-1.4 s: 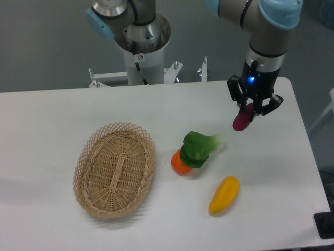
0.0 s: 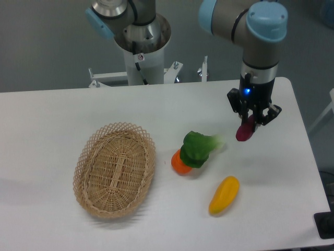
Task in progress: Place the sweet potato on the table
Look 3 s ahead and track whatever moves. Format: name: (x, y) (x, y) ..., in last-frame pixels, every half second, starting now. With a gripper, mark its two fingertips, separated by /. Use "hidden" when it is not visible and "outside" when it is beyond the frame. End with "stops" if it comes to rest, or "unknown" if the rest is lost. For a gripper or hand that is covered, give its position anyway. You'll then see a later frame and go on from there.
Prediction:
purple sweet potato: (246, 128) (247, 139) (248, 149) (248, 159) stops
black robot gripper: (244, 122)/(257, 127) (244, 133)/(257, 138) (245, 144)/(257, 149) (246, 155)/(257, 159) (244, 155)/(263, 161) (245, 144)/(275, 156) (258, 128)/(291, 140)

